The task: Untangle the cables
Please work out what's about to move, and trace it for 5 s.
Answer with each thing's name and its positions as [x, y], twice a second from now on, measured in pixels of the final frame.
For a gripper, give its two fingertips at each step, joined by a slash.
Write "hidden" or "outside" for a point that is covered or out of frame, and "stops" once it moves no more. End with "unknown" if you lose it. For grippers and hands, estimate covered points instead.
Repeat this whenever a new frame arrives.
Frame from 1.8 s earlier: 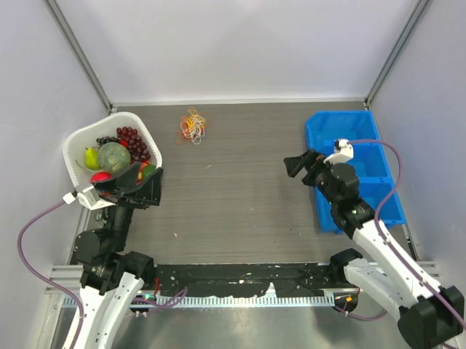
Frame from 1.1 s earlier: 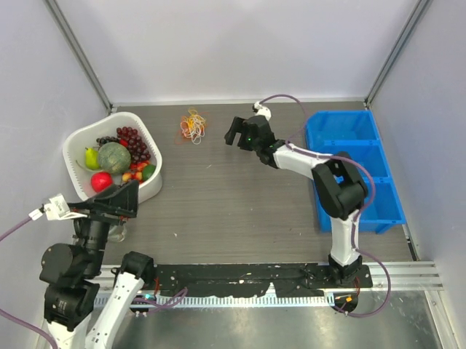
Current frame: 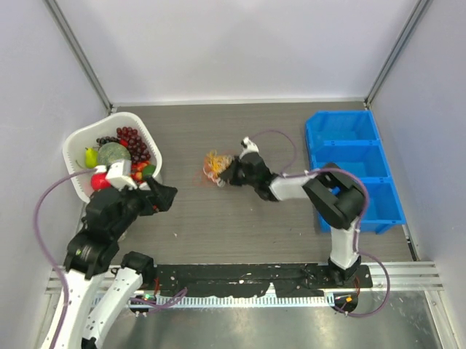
tangled multicolour cable bundle: [216, 168] [215, 205] [214, 221] [214, 221] [214, 219] [209, 216] [204, 215] stops
yellow cable: [215, 164] [214, 200] [214, 215] [216, 214] [239, 184] [255, 166] [259, 194] [275, 205] [268, 205] [265, 205] [263, 205]
short orange cable: [207, 174] [205, 217] [204, 234] stops
long orange cable: [213, 169] [212, 206] [211, 222] [211, 222] [212, 218] [207, 213] [204, 212] stops
robot's left gripper: [154, 191]/[177, 188] [194, 203]/[206, 201] [198, 214]/[204, 212] [214, 223]/[222, 219] [224, 215]/[234, 209] [212, 214]/[224, 208] [199, 201]/[214, 198] [200, 201]/[215, 198] [201, 203]/[216, 201] [208, 207]/[222, 203] [204, 206]/[218, 203]
robot's right gripper: [220, 177]/[220, 177] [232, 222]/[242, 217] [215, 222]/[222, 214] [213, 217]/[213, 217] [213, 179]/[213, 179] [272, 134]/[272, 134] [254, 190]/[254, 190] [285, 179]/[285, 179] [284, 187]/[284, 187] [268, 186]/[268, 186] [261, 201]/[267, 200]

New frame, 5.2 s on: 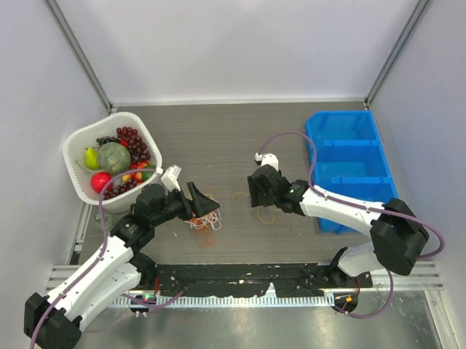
yellow cable: [262, 205] [268, 201] [270, 200] [331, 179] [343, 205] [352, 207] stops
robot's left gripper: [204, 206]/[218, 203] [204, 207]/[217, 205] [202, 208]/[216, 206] [203, 210]/[218, 208] [202, 209]/[215, 207] [201, 210]/[215, 208] [196, 212]/[212, 208] [186, 209]/[201, 202] [190, 224]/[203, 217] [187, 223]/[200, 215] [193, 223]/[205, 217]
robot's right gripper: [254, 198]/[270, 194] [254, 190]/[272, 189] [266, 189]/[266, 189] [340, 162]/[340, 162] [358, 200]/[358, 200] [356, 184]/[372, 204] [341, 180]/[359, 197] [241, 204]/[255, 199] [209, 221]/[217, 216] [201, 243]/[210, 235] [204, 241]/[206, 240]

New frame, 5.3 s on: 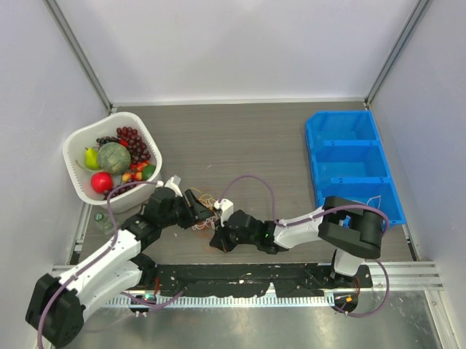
short orange cable: [208, 236] [221, 222] [245, 196] [271, 184] [284, 173] [290, 178] [322, 163] [328, 172] [334, 170] [346, 168] [352, 168]
robot's left gripper: [204, 217]/[213, 212] [205, 221]/[212, 217] [200, 221]/[207, 216] [196, 222]/[204, 218] [194, 222]/[204, 216] [197, 213]/[208, 209] [198, 215]/[209, 210] [201, 213]/[214, 208] [210, 197]/[225, 192] [212, 191]/[228, 186] [212, 192]/[228, 187]
robot's right gripper: [211, 243]/[211, 243] [220, 217]/[220, 217] [259, 191]/[259, 191] [295, 176]/[295, 176] [278, 174]/[278, 174] [296, 169]/[296, 169] [361, 145]/[361, 145] [388, 142]/[388, 142] [393, 114]/[393, 114] [405, 76]/[405, 76] [363, 133]/[363, 133]

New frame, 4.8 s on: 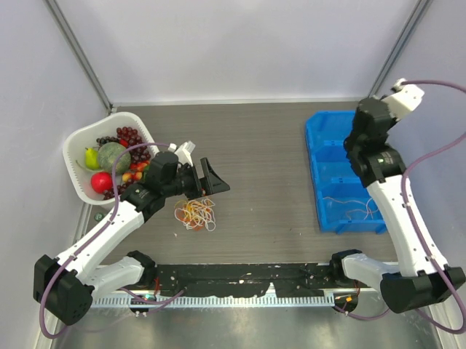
tangled multicolour cable bundle: [196, 214] [196, 214] [196, 214] [196, 214] [197, 213] [197, 213] [197, 213] [200, 213] [208, 210] stops
long orange cable: [196, 212] [196, 212] [196, 212] [196, 212] [196, 212] [196, 212] [196, 212] [202, 210] [210, 205] [217, 190] [217, 192]
robot's left gripper: [212, 191]/[228, 186] [212, 192]/[228, 187] [207, 194]/[225, 189] [190, 199]/[209, 192] [177, 219]/[193, 209] [181, 216]/[197, 206] [190, 212]/[200, 207] [194, 205]/[203, 200] [198, 210]/[215, 200] [198, 209]/[213, 198] [193, 210]/[210, 200]
robot's right gripper: [378, 111]/[378, 111] [370, 133]/[370, 133] [364, 155]/[367, 158] [298, 151]/[314, 157] [211, 200]/[222, 197] [206, 192]/[214, 187] [205, 189]/[206, 189] [219, 190]/[219, 190] [212, 184]/[212, 184] [227, 149]/[227, 149] [236, 151]/[238, 150]

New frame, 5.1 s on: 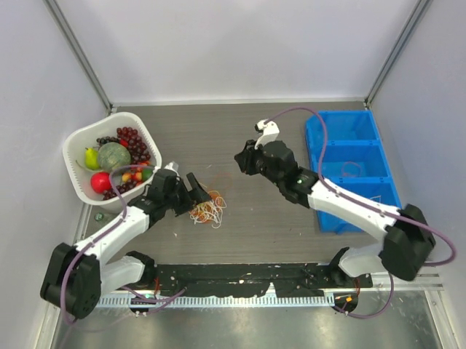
tangled multicolour cable bundle: [208, 209] [207, 209] [207, 208] [206, 208] [206, 208] [205, 207] [204, 207] [202, 208] [199, 209] [196, 209] [195, 209]
long orange cable: [217, 192] [217, 193] [217, 193] [217, 193] [220, 193] [239, 171] [282, 153] [298, 147] [296, 146] [290, 144] [285, 137]
robot's left gripper: [193, 207]/[210, 197] [203, 201]/[217, 192] [204, 204]/[216, 197] [202, 200]/[217, 194] [199, 202]/[213, 196] [198, 202]/[213, 196] [196, 202]/[212, 196] [192, 204]/[208, 197] [191, 204]/[209, 197] [183, 200]/[204, 193] [185, 194]/[206, 188]
robot's right gripper: [237, 156]/[242, 155] [226, 178]/[238, 176] [224, 182]/[232, 179] [229, 178]/[237, 175] [239, 177]/[239, 177] [272, 140]/[272, 140] [329, 120]/[329, 120] [352, 118]/[352, 118] [389, 116]/[389, 116] [336, 115]/[336, 115] [308, 100]/[308, 100]

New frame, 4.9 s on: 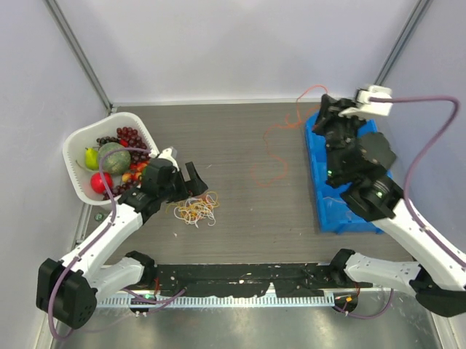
long orange cable: [286, 136] [284, 140] [281, 144] [294, 145] [312, 145] [326, 143] [330, 143] [337, 156] [336, 162] [335, 168] [334, 170]
robot's left gripper: [185, 193]/[206, 186] [189, 194]/[210, 189] [185, 170]/[208, 167] [177, 141]/[204, 139] [177, 144]/[204, 143] [167, 134]/[193, 131] [172, 134]/[197, 132] [171, 131]/[196, 130] [170, 131]/[195, 131] [164, 135]/[191, 135] [160, 149]/[186, 150]
robot's right gripper: [324, 95]/[324, 95] [307, 102]/[307, 102] [294, 108]/[294, 108] [326, 96]/[326, 96] [346, 82]/[346, 82] [375, 60]/[375, 60] [392, 53]/[392, 53] [405, 68]/[405, 68] [365, 135]/[365, 135] [355, 164]/[360, 168] [283, 136]/[302, 136]

